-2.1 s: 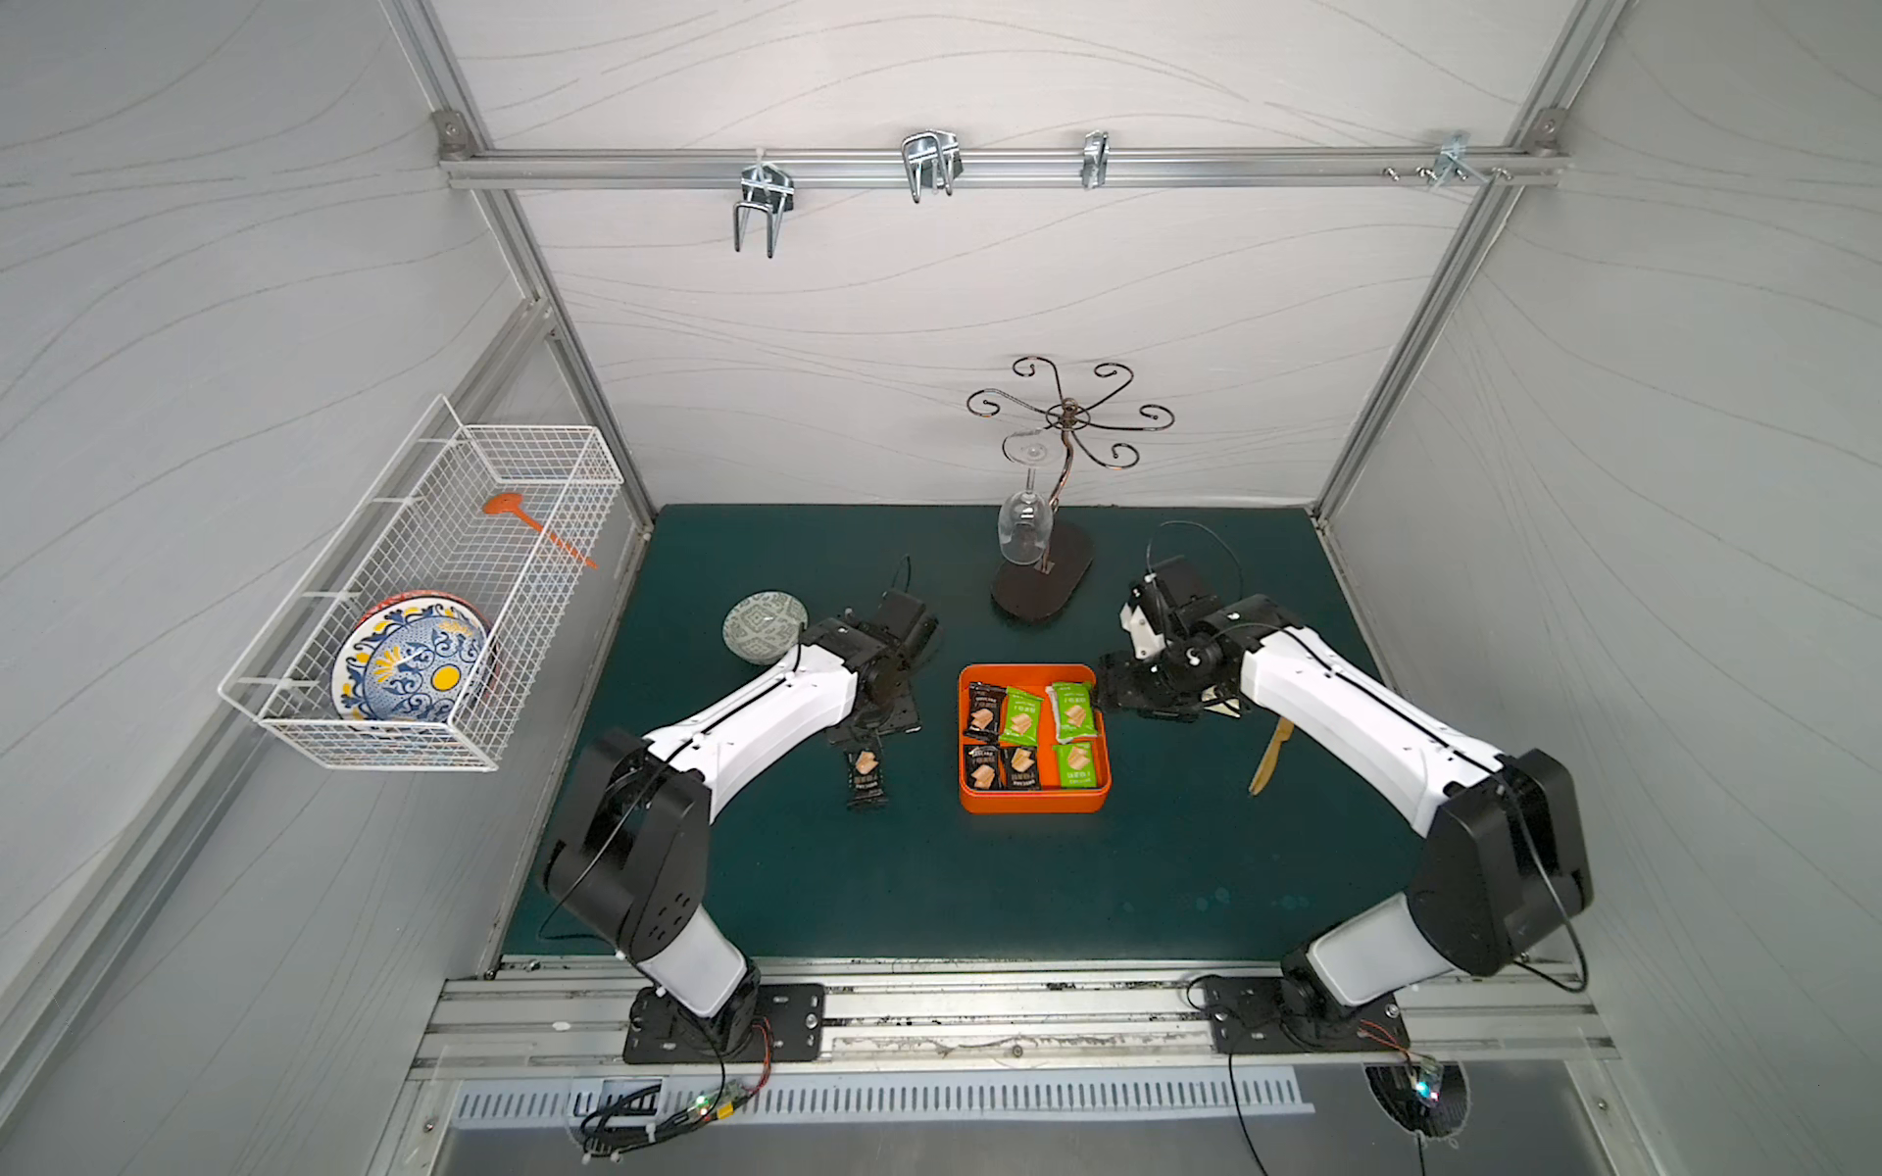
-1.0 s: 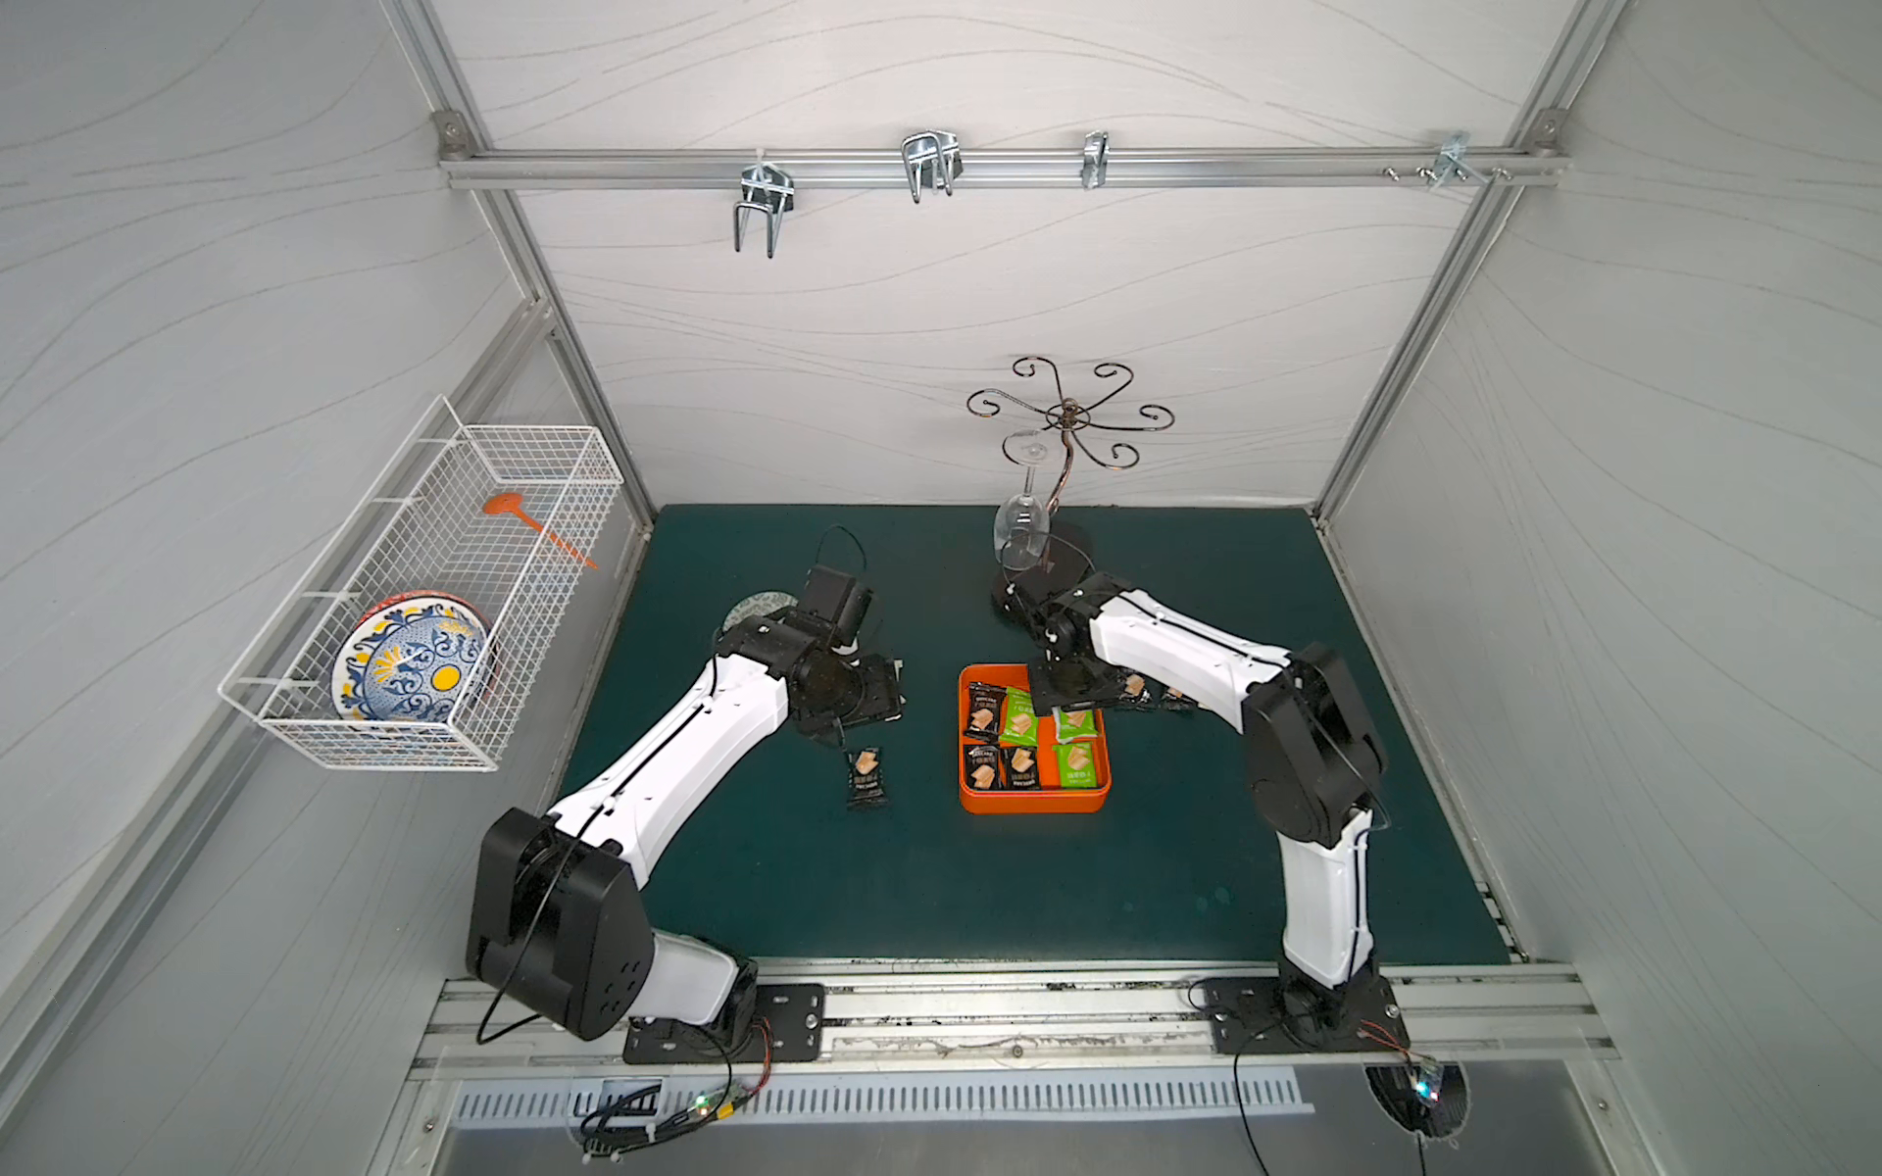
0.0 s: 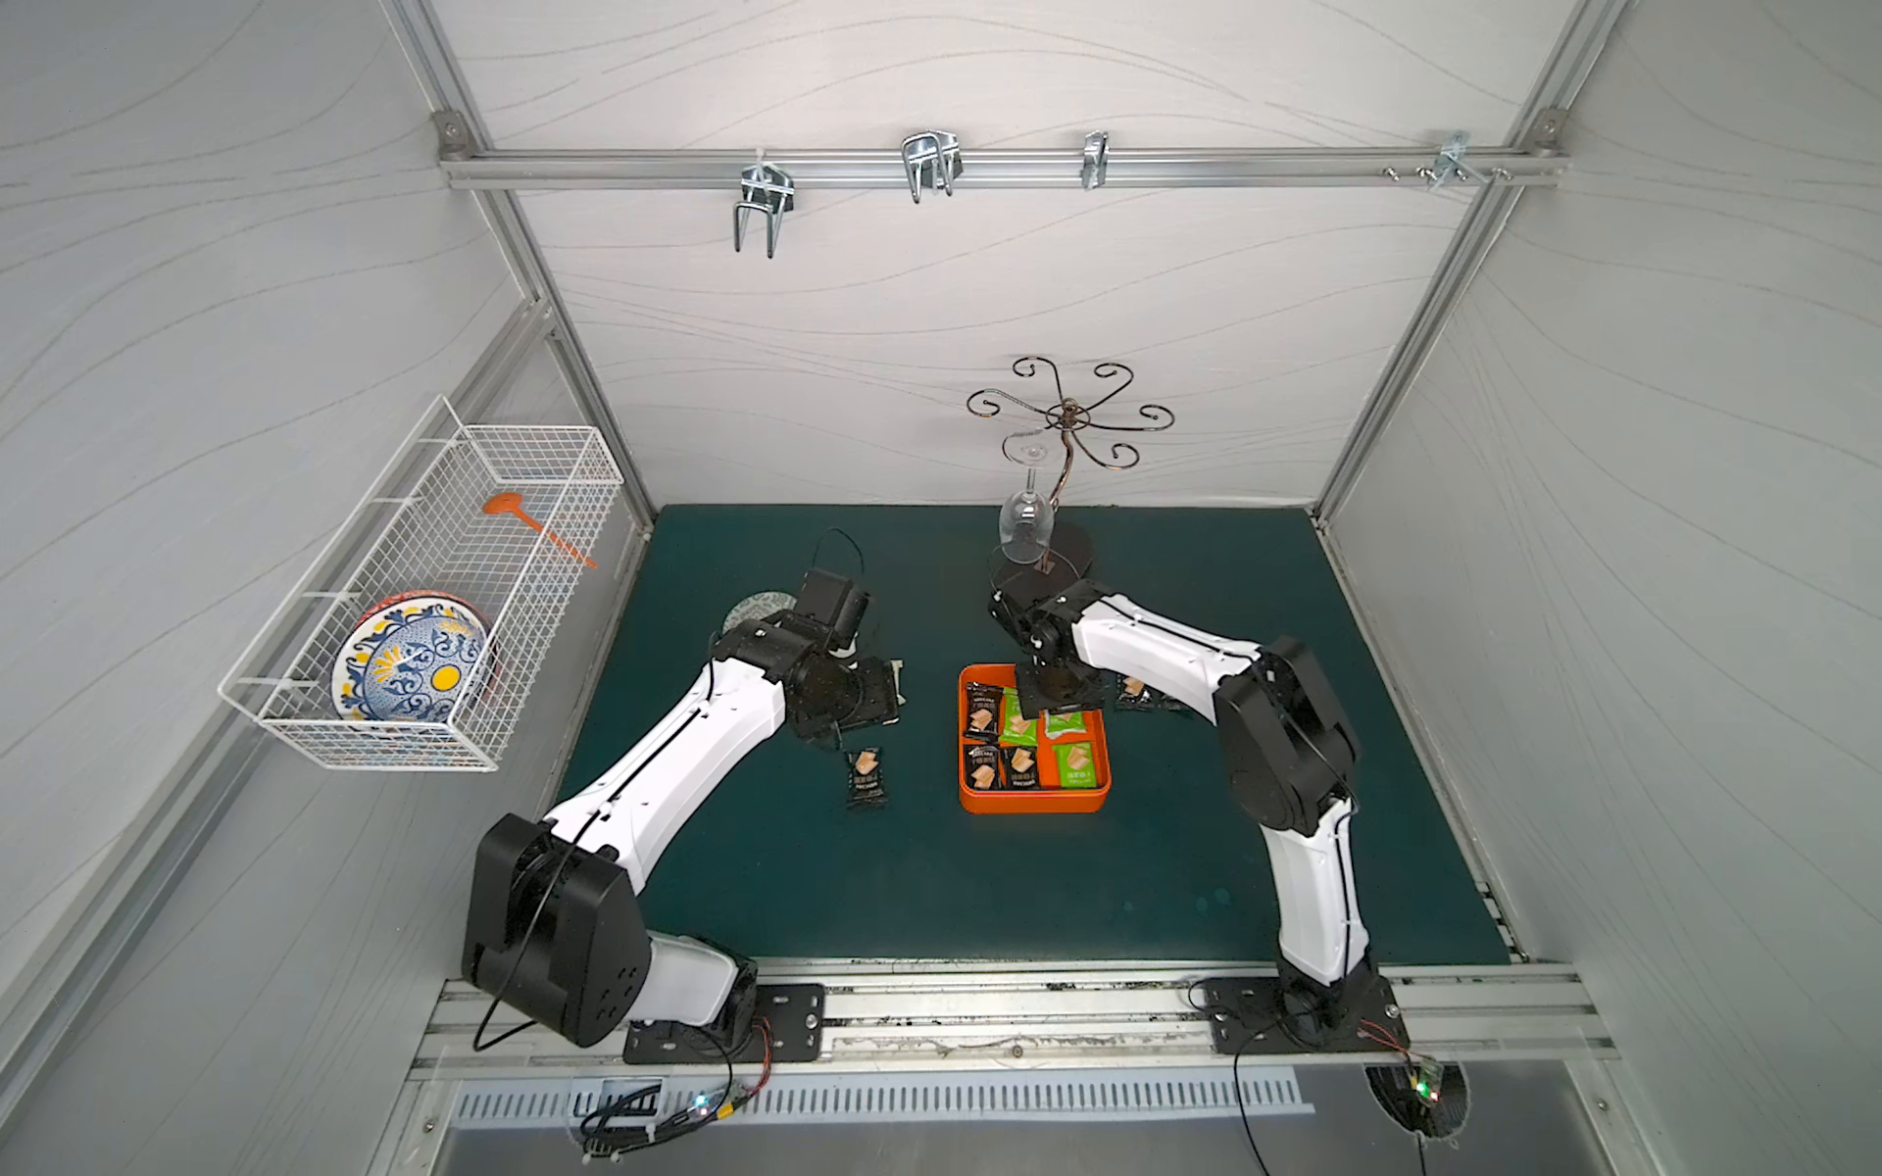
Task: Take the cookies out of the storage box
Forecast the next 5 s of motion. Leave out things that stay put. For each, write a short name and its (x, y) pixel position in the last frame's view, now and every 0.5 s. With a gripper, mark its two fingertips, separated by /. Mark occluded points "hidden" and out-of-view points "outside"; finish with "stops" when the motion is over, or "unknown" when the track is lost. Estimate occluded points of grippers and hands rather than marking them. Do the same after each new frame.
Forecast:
green cookie packet: (1067, 711) (1064, 711) (1062, 711) (1062, 711) (1062, 706) (1088, 694) (1124, 722) (1153, 750) stops
right gripper: (1050, 714)/(1082, 709) (1050, 706)/(1079, 703) (1052, 711)/(1072, 708) (1053, 709)/(1067, 709) (1056, 700)/(1070, 700) (1082, 694)/(1097, 694) (1118, 722)/(1133, 722) (1147, 750)/(1162, 750) (1137, 741)/(1163, 742) (1123, 724)/(1155, 727) (1070, 741)/(1102, 743)

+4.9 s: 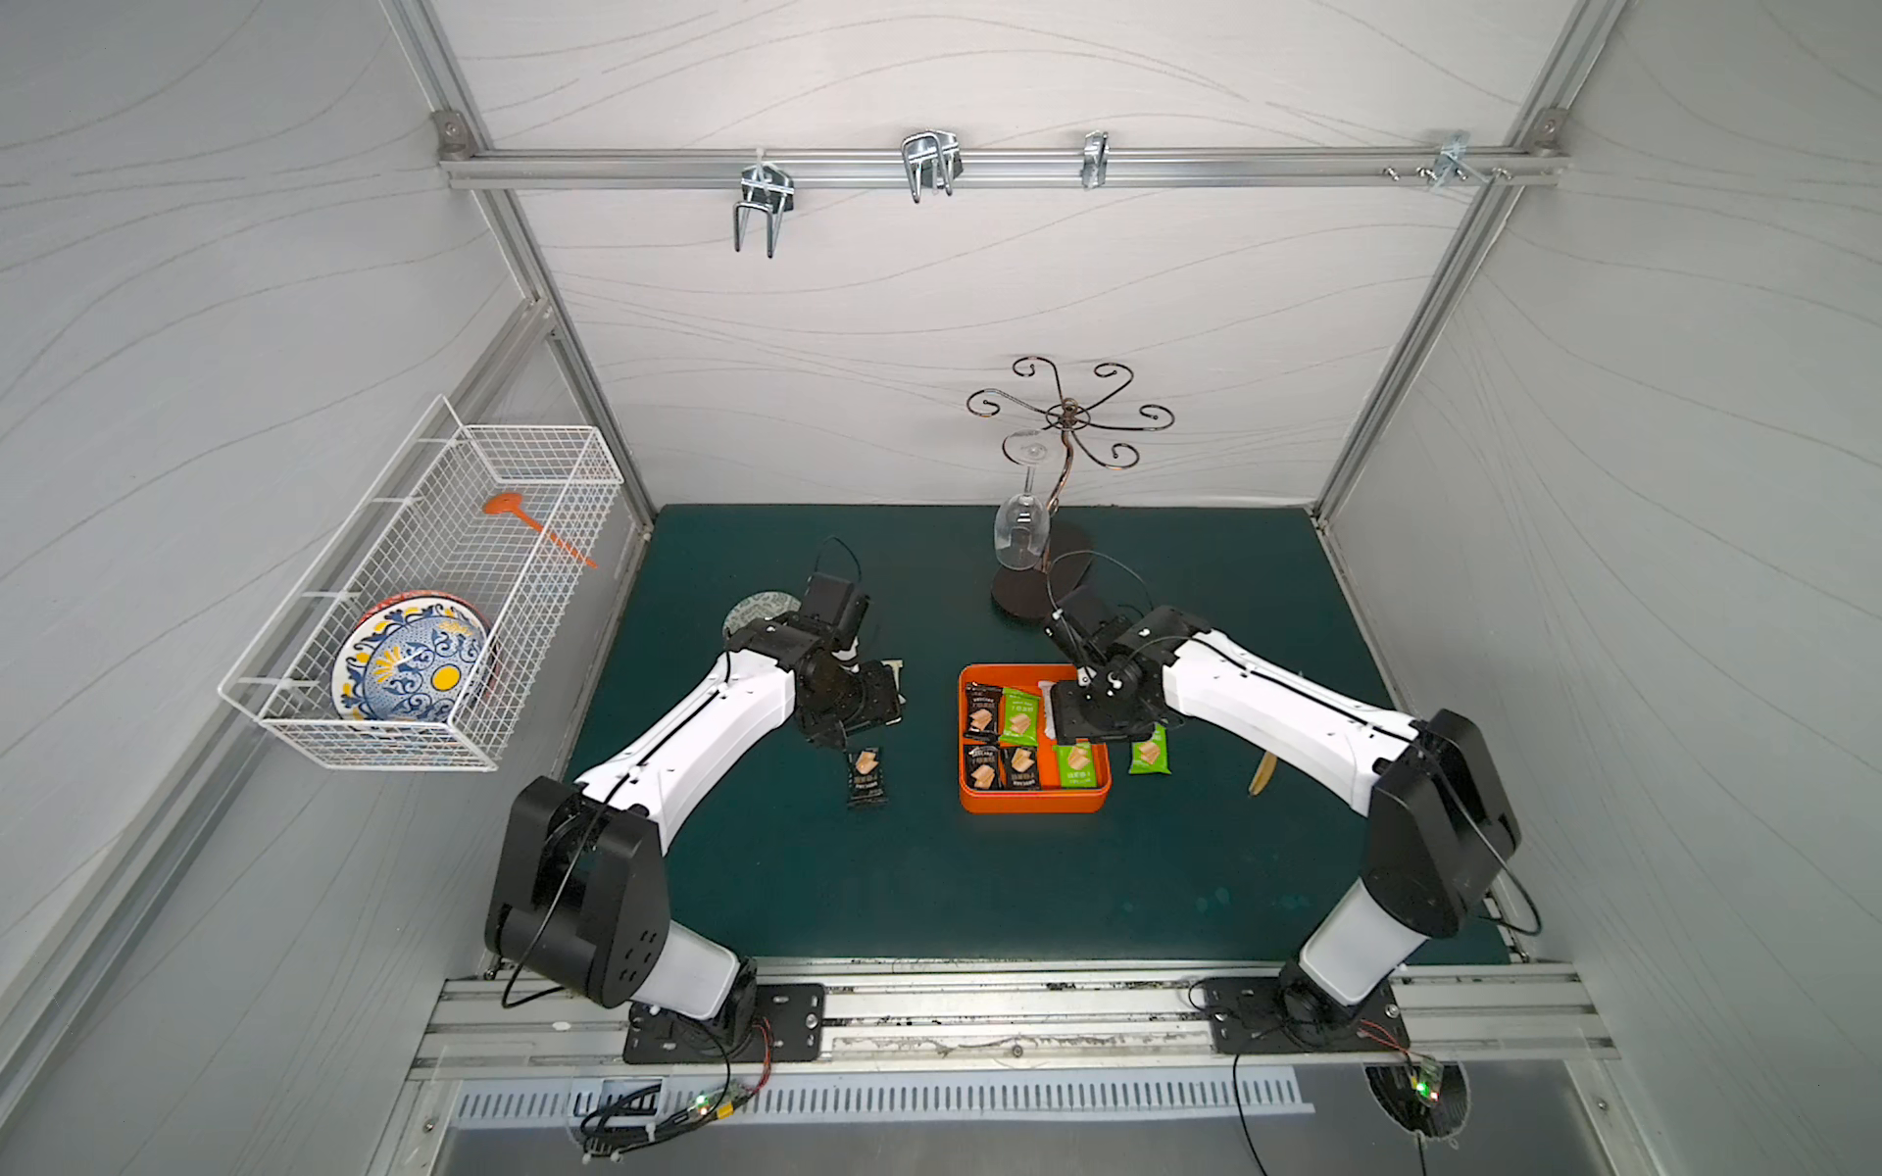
green cookie packet: (1076, 764) (1076, 764) (1076, 764) (1067, 764) (1065, 764) (1066, 764) (1067, 764) (1067, 762) (1080, 738) (1135, 725) (1199, 747)
right gripper: (1073, 738)/(1106, 741) (1063, 750)/(1095, 749) (1056, 759)/(1088, 756) (1053, 758)/(1085, 755) (1053, 756)/(1079, 753) (1057, 758)/(1077, 757) (1059, 759)/(1076, 759) (1059, 751)/(1076, 751) (1073, 727)/(1089, 727) (1129, 715)/(1144, 716) (1193, 735)/(1208, 738)

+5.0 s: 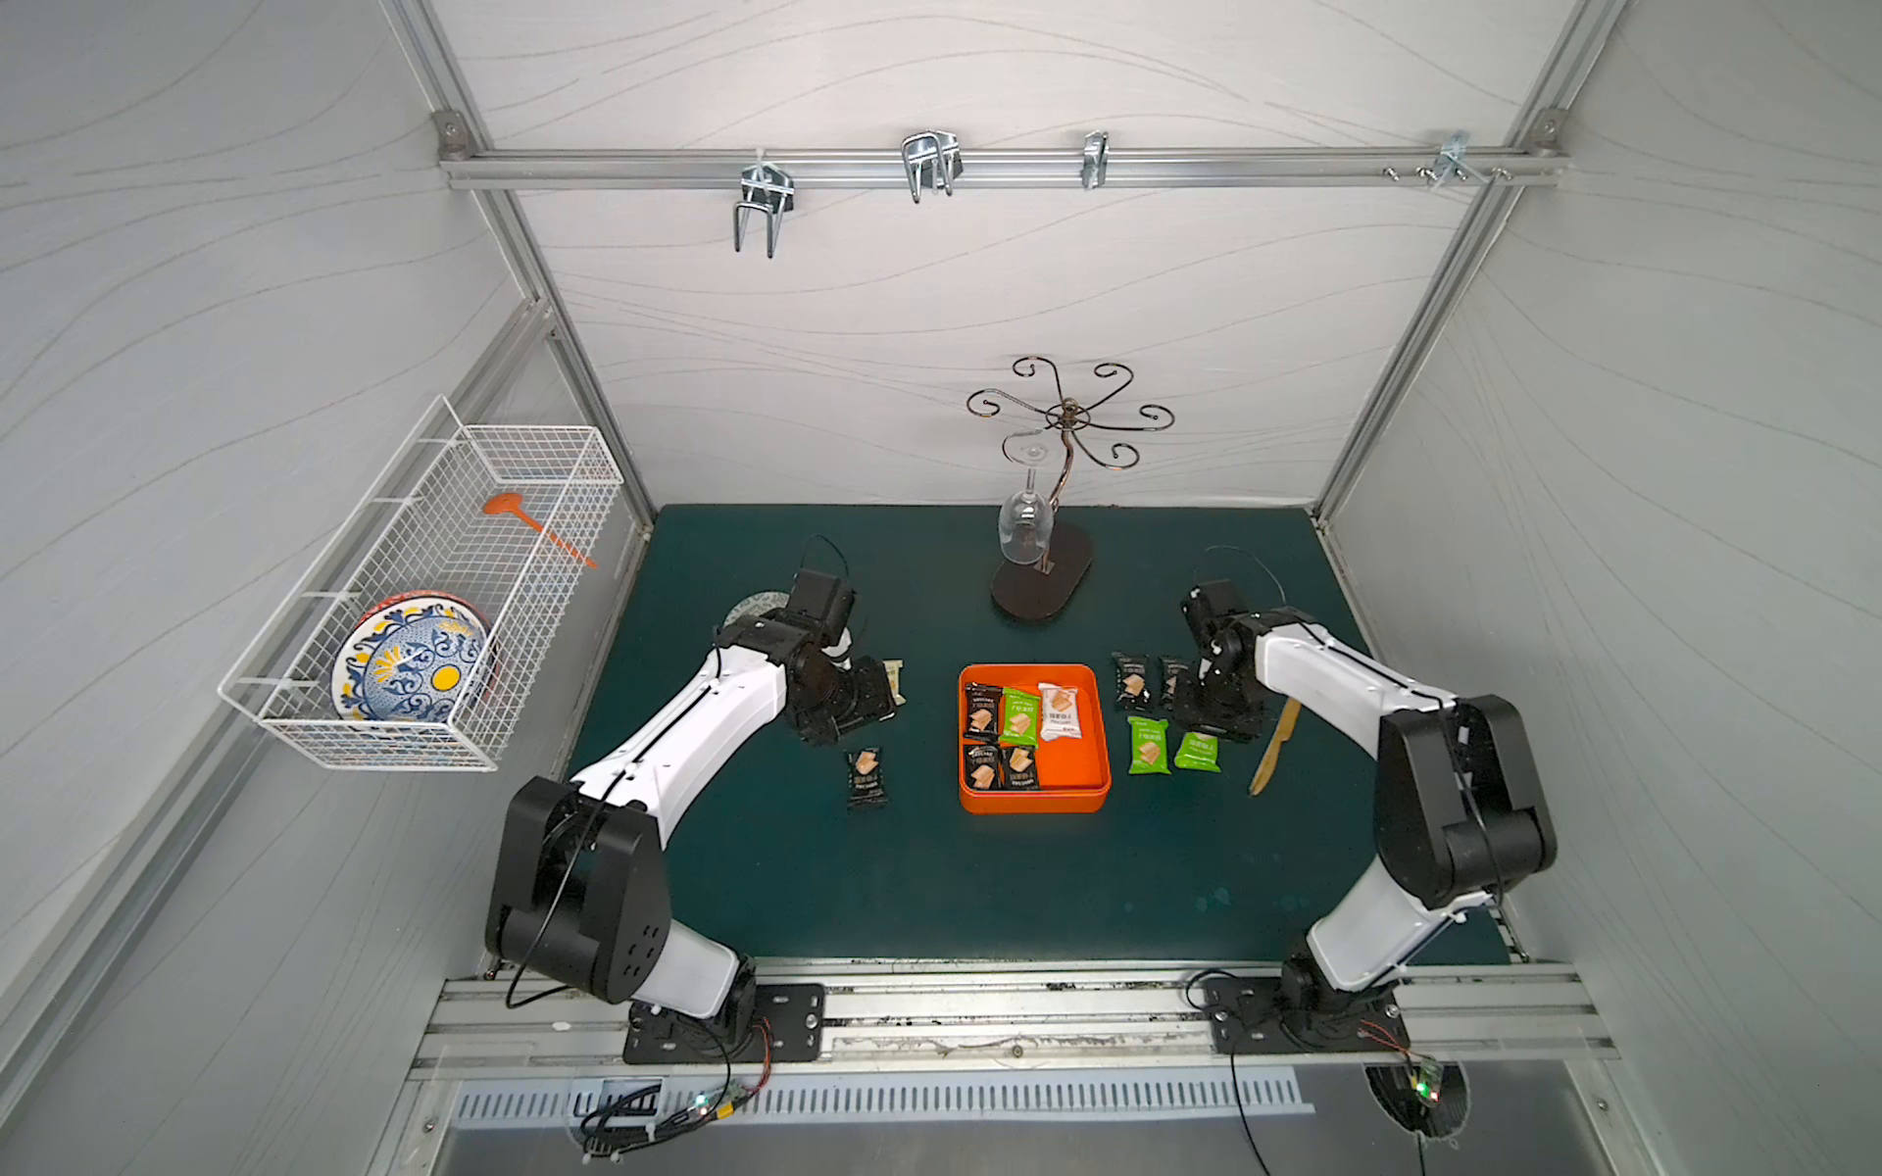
left gripper: (847, 726)/(876, 714) (858, 728)/(888, 717) (891, 734)/(923, 727) (953, 744)/(985, 741) (994, 766)/(1026, 763) (1002, 776)/(1035, 773) (1006, 776)/(1038, 773) (1013, 774)/(1043, 771) stops

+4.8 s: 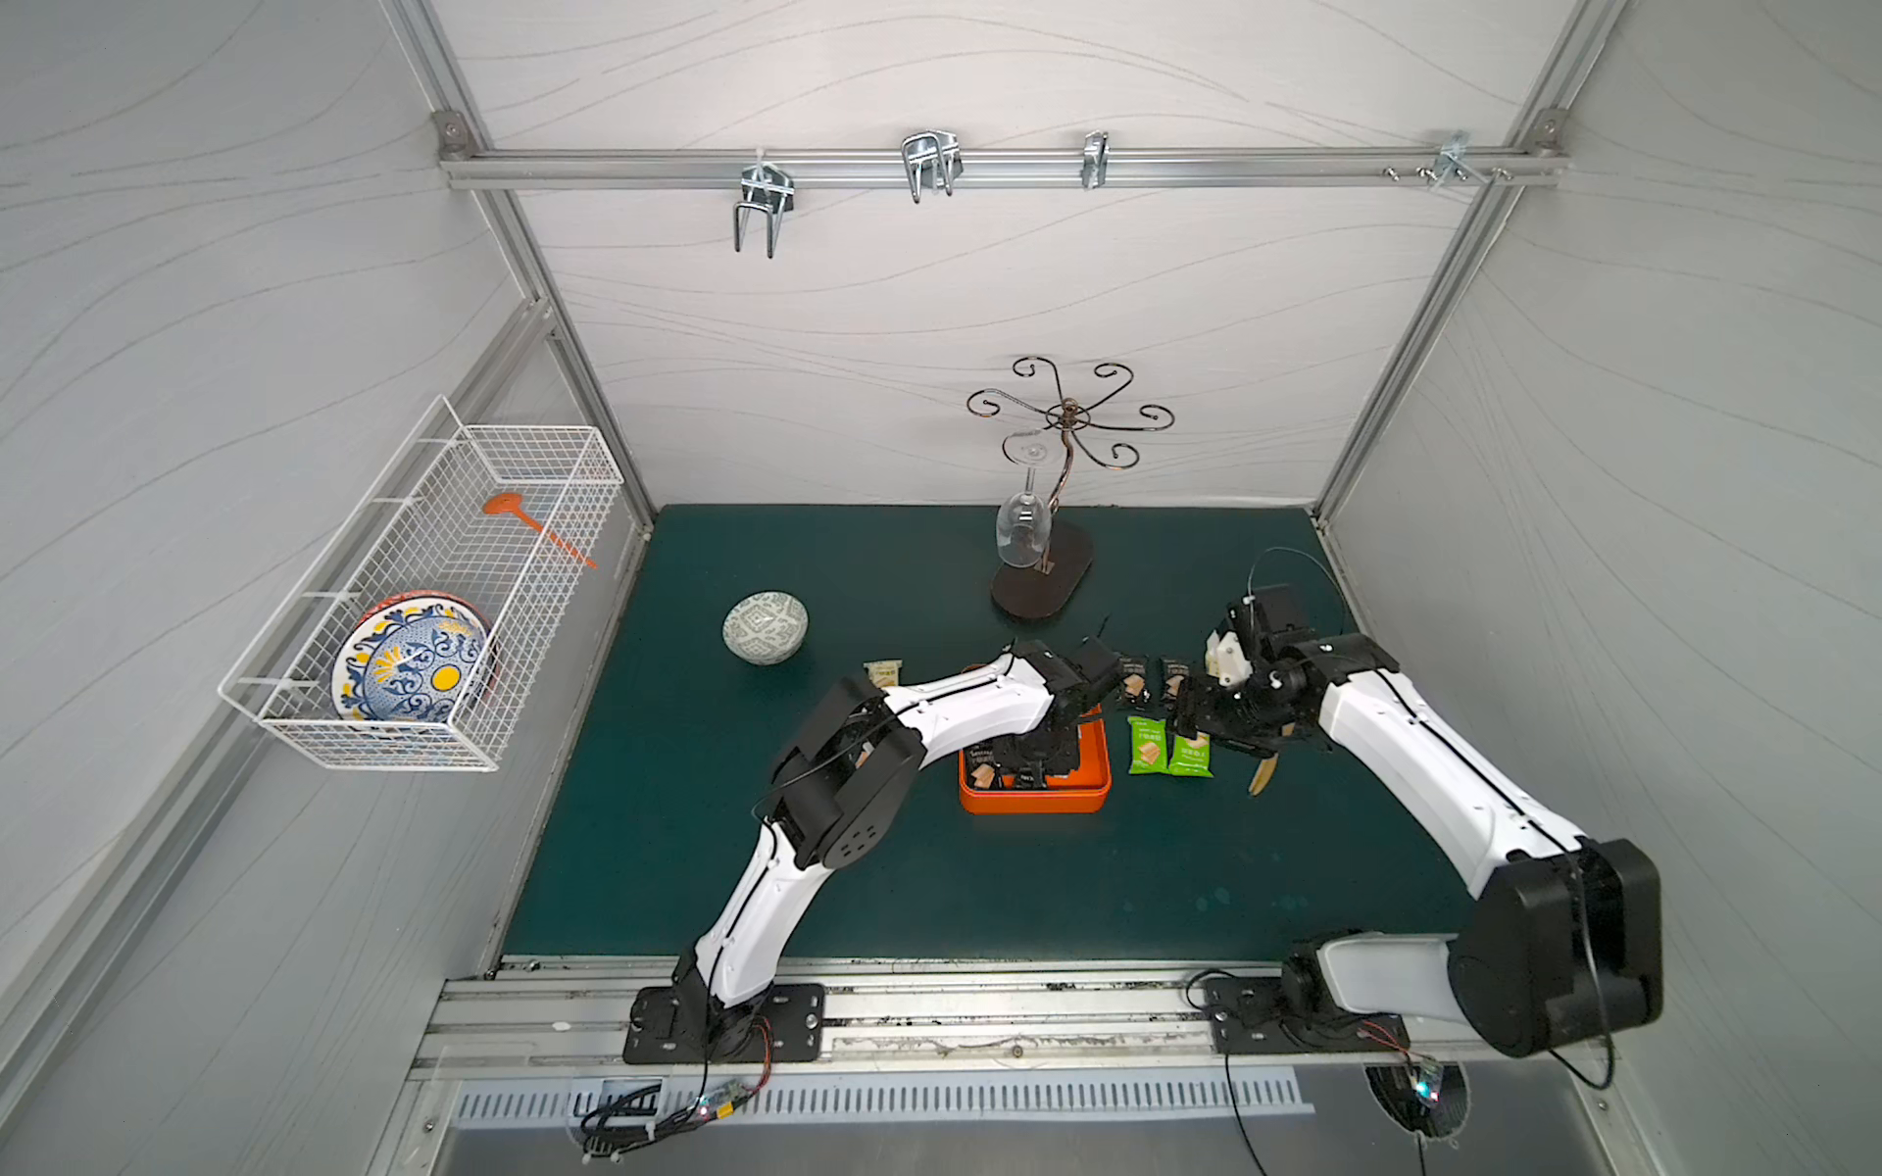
black cookie packet: (1026, 767) (1026, 762) (1026, 757) (991, 735) (917, 697) (920, 703) (923, 703) (926, 703) (926, 703) hidden hidden
left gripper: (1020, 770)/(1035, 770) (1020, 764)/(1035, 764) (1020, 757)/(1035, 757) (985, 735)/(1000, 735) (912, 697)/(926, 697) (914, 703)/(929, 703) (909, 703)/(938, 703) (903, 682)/(935, 679) (962, 741)/(994, 738) (976, 773)/(1009, 773) (981, 772)/(1013, 772)

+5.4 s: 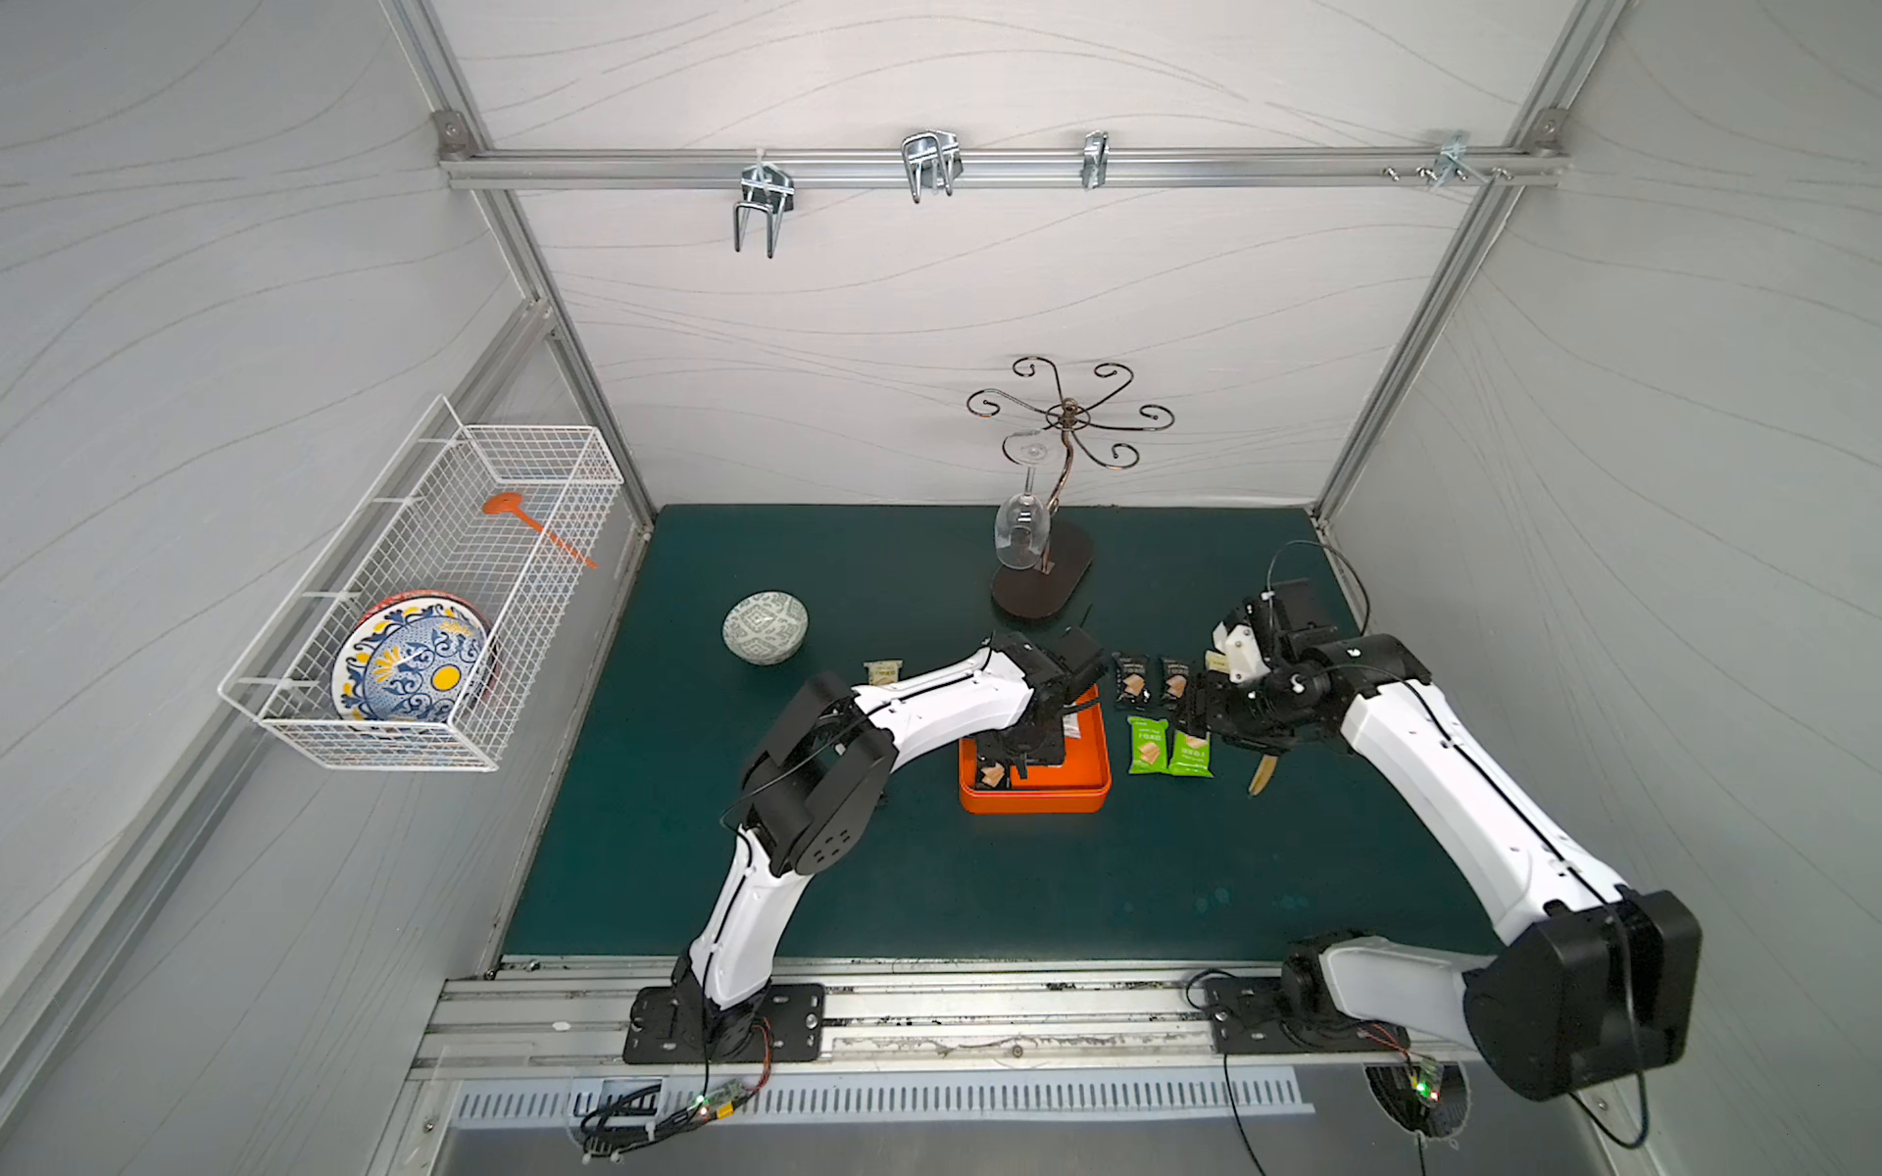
black cookie packet: (991, 767) (985, 767) (989, 767) (994, 767) (994, 767) (996, 760) (971, 742) (899, 724) (824, 765) (812, 778) (814, 779)
left gripper: (985, 770)/(1017, 770) (970, 773)/(1003, 773) (974, 773)/(1005, 773) (979, 773)/(1009, 773) (985, 770)/(1003, 770) (987, 762)/(1005, 762) (962, 743)/(980, 742) (891, 727)/(908, 724) (815, 766)/(833, 763) (800, 778)/(822, 773) (799, 774)/(826, 767)
right gripper: (1194, 726)/(1220, 741) (1194, 726)/(1220, 741) (1194, 726)/(1220, 741) (1194, 726)/(1220, 741) (1194, 726)/(1220, 741) (1194, 726)/(1220, 741) (1184, 723)/(1211, 738) (1161, 716)/(1187, 731) (1135, 712)/(1163, 724) stops

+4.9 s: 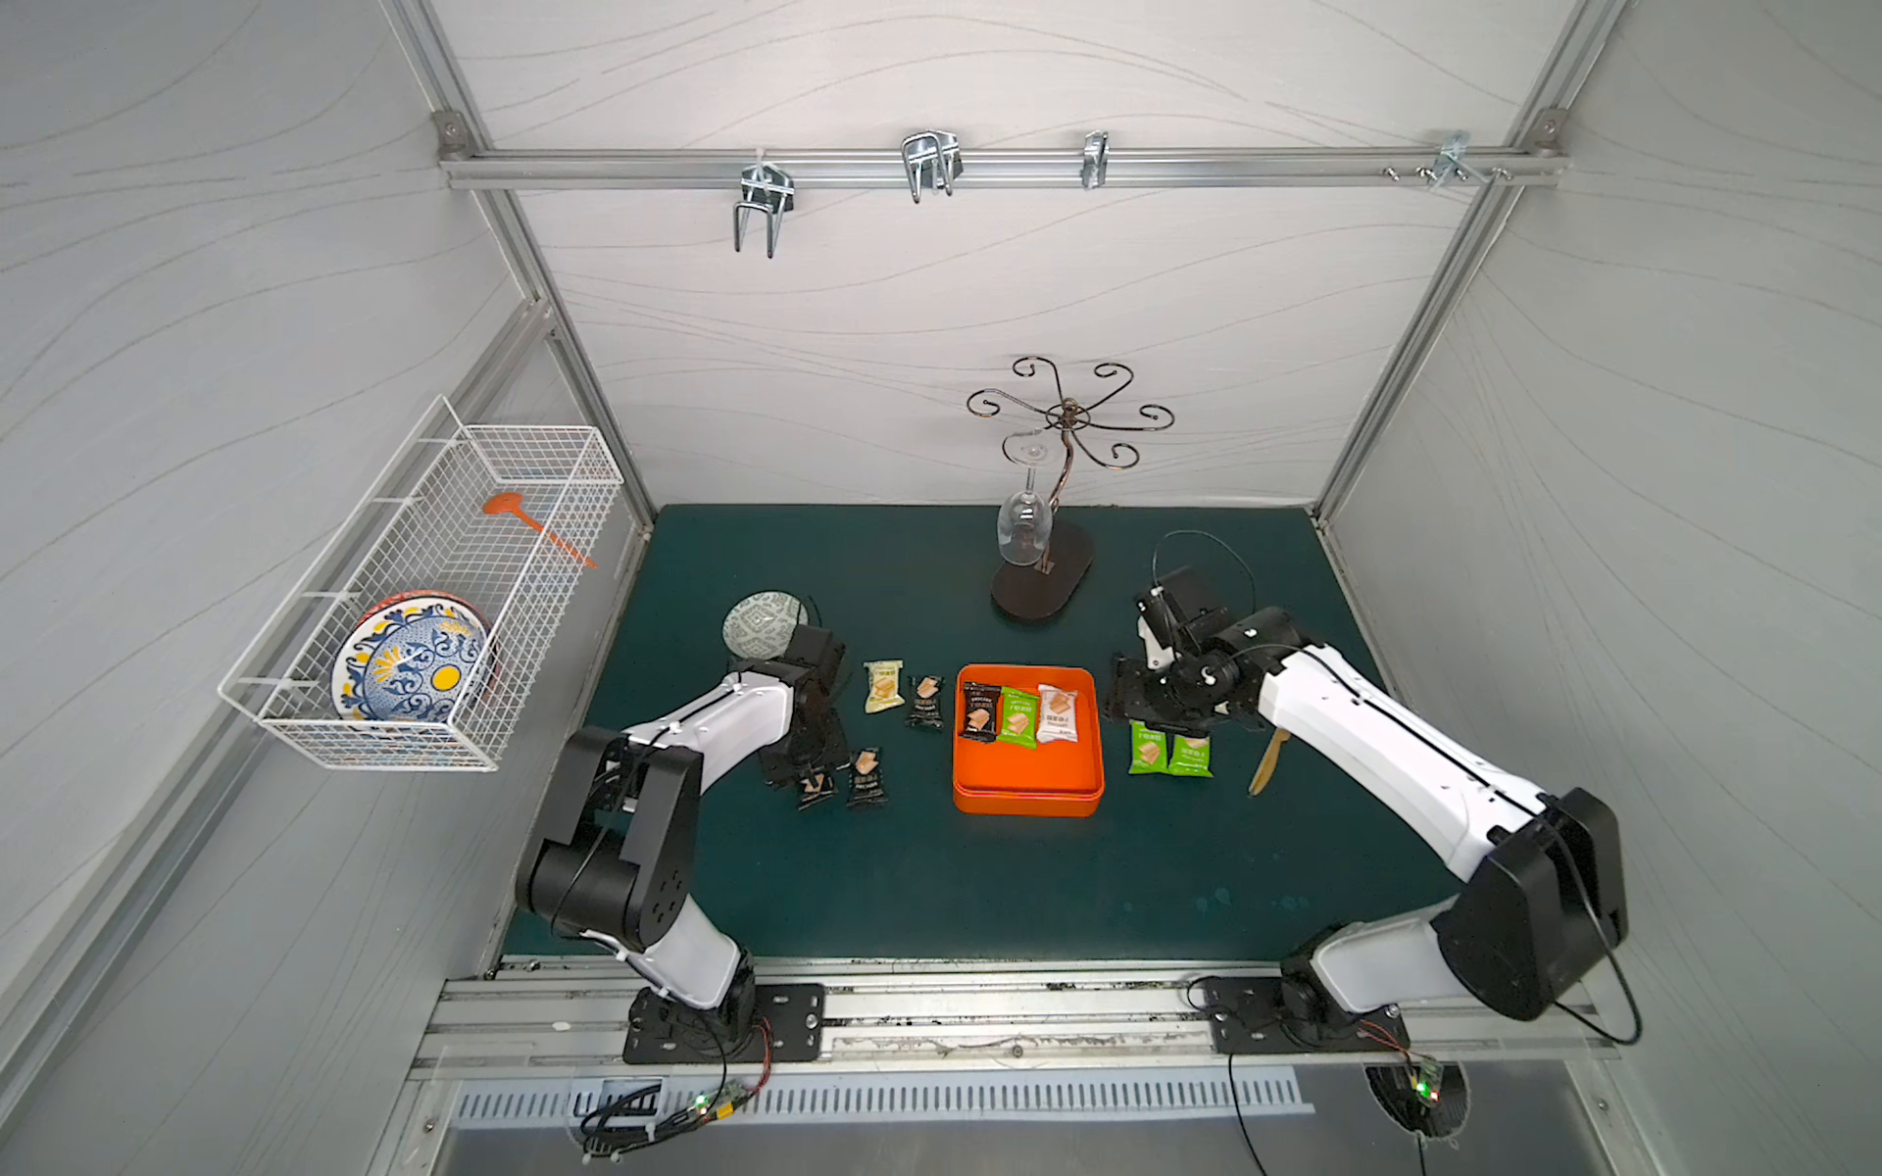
white cookie packet: (1056, 714) (1056, 714) (1056, 714) (1056, 714) (1056, 714) (1056, 714) (1061, 714) (1059, 714) (1049, 719) (1079, 694) (1211, 720)
left gripper: (800, 779)/(826, 773) (794, 753)/(826, 744) (817, 732)/(846, 720) stops
right gripper: (1126, 714)/(1156, 726) (1115, 738)/(1144, 747) (1061, 730)/(1094, 731) (1036, 717)/(1071, 714) (1041, 717)/(1073, 714) (1045, 714)/(1070, 712) (1054, 714)/(1070, 714) (1053, 712)/(1068, 712) (1043, 714)/(1058, 714) (1070, 691)/(1085, 694) (1205, 711)/(1220, 717)

